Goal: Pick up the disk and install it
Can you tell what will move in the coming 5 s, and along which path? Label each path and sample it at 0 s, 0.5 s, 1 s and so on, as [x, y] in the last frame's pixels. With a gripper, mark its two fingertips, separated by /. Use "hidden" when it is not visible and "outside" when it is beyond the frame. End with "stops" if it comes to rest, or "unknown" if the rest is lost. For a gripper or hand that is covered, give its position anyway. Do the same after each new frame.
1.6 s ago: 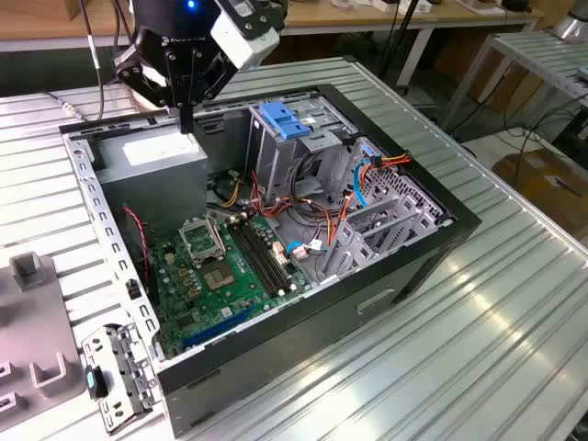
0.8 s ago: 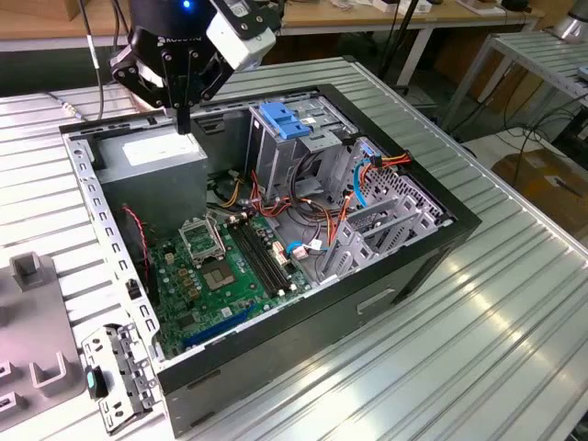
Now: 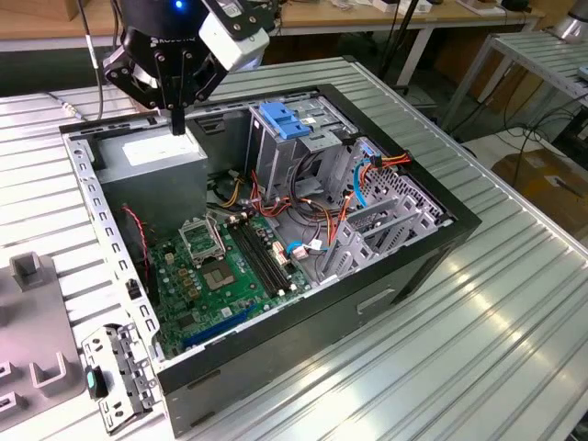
gripper: [179, 133]/[178, 133] [176, 134]/[175, 134] [173, 134]/[173, 134] [172, 134]/[171, 135] [170, 135]/[170, 135] [168, 135]/[168, 135] [167, 136]/[166, 136] [165, 136]/[164, 136] [163, 136]/[163, 136] stops

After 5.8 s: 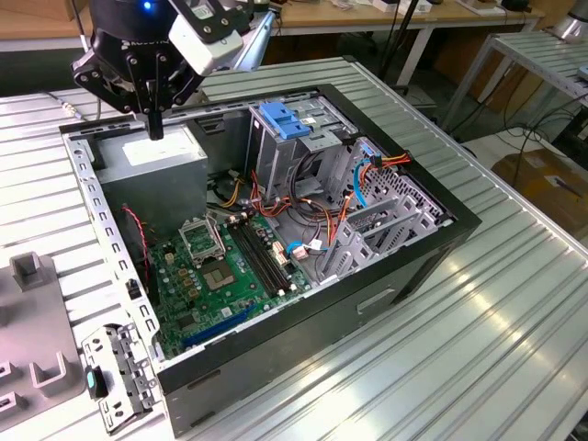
gripper: [156, 138]/[156, 138] [153, 139]/[152, 139] [150, 139]/[149, 140] [146, 140]/[145, 141] [143, 141]/[142, 141] [141, 142]/[140, 142] [139, 142]/[138, 142] [136, 143]/[136, 143] [134, 143]/[133, 143] [131, 144]/[131, 144] [129, 144]/[128, 145]

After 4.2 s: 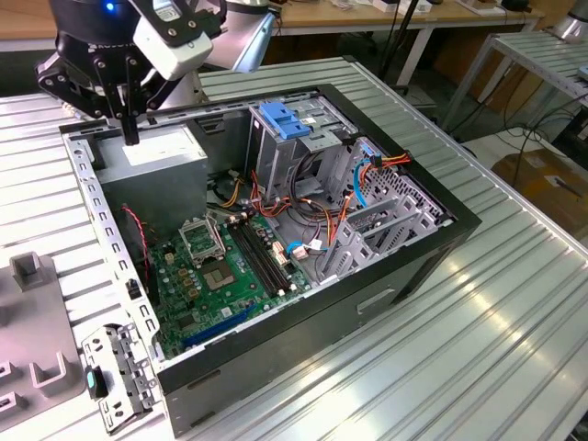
gripper: [133, 143]/[132, 144] [130, 144]/[130, 144] [128, 145]/[127, 145] [125, 145]/[124, 145] [122, 146]/[122, 146] [119, 147]/[119, 147] [116, 147]/[116, 147] [114, 148]/[113, 148] [111, 149]/[111, 149] [107, 150]/[106, 150] [98, 152]/[97, 152]

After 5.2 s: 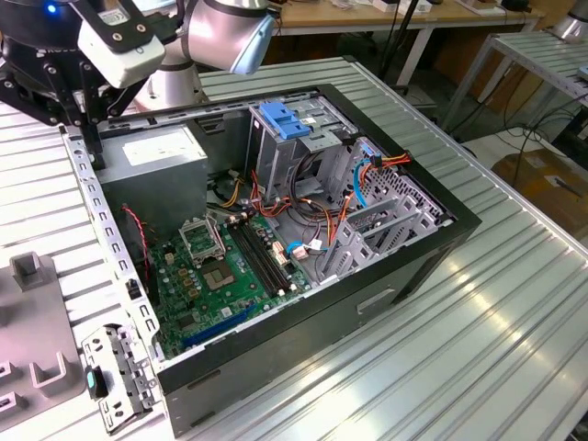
gripper: [96, 152]/[95, 152] [90, 154]/[89, 154] [85, 155]/[85, 155] [80, 156]/[80, 156] [76, 157]/[76, 157] [72, 158]/[71, 158] [67, 159]/[67, 159] [61, 161]/[61, 161] [56, 162]/[55, 162] [52, 163]/[51, 163] [48, 164]/[47, 164]

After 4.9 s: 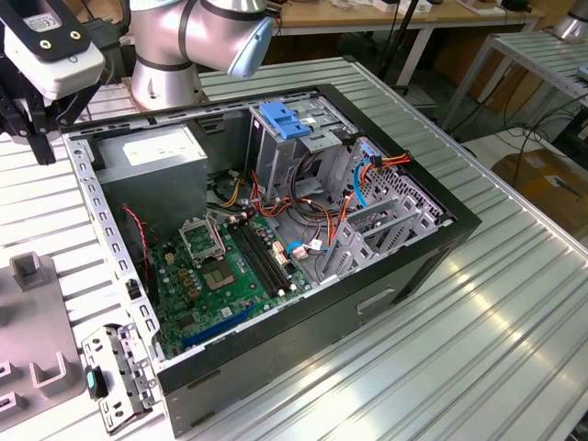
gripper: [48, 164]/[48, 164] [43, 165]/[42, 165] [30, 168]/[30, 168] [12, 172]/[11, 172] [0, 175]/outside outside outside outside outside outside outside

